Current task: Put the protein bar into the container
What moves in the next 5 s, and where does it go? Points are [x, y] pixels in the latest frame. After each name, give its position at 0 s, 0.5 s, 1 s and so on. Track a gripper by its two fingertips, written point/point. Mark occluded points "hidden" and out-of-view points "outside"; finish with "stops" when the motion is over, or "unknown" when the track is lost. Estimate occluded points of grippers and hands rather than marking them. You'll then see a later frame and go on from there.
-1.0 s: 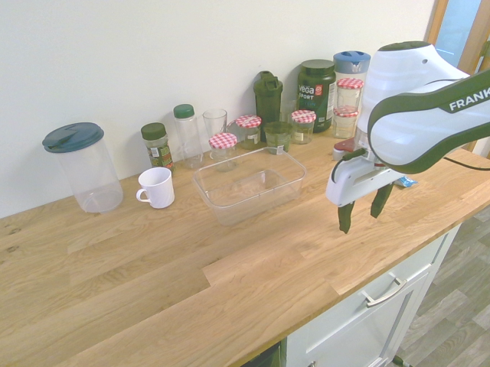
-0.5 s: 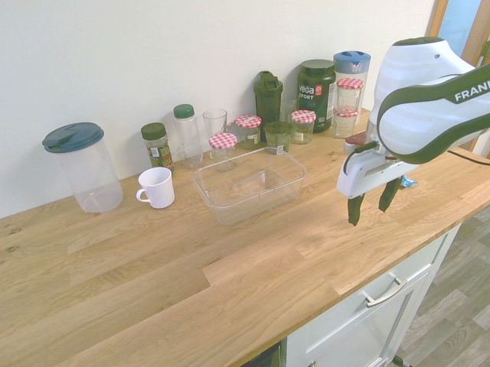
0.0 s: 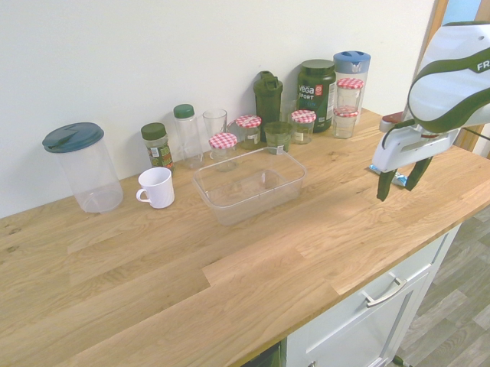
blue and silver protein bar: [393, 175] [393, 175] [393, 175] [393, 175] [393, 175] [393, 175] [391, 176] [388, 174] [379, 165] [335, 159] [296, 163]
robot gripper: [381, 200]/[408, 190] [396, 172]/[420, 164] [386, 174]/[407, 165] [386, 179]/[407, 170] [382, 181]/[402, 171] [379, 182]/[397, 172] [380, 180]/[393, 173] [378, 176]/[388, 170] [369, 167]/[379, 161] [324, 161]/[335, 154] [285, 166]/[296, 158]

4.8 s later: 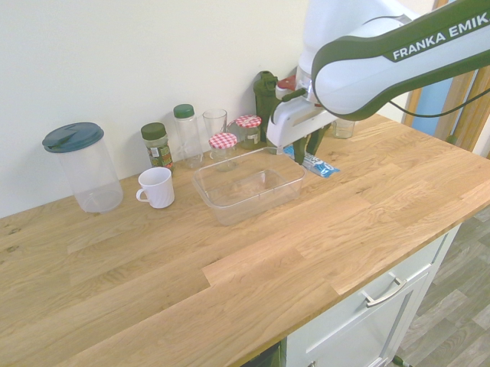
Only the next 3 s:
blue and silver protein bar: [310, 161] [276, 166] [265, 175] [256, 183] [251, 184] [247, 184] [243, 190]
robot gripper: [299, 164]/[310, 156] [265, 169]/[276, 161] [256, 178]/[265, 170] [249, 187]/[258, 178] [244, 190]/[253, 181] [240, 189]/[249, 181] [239, 196]/[247, 187]

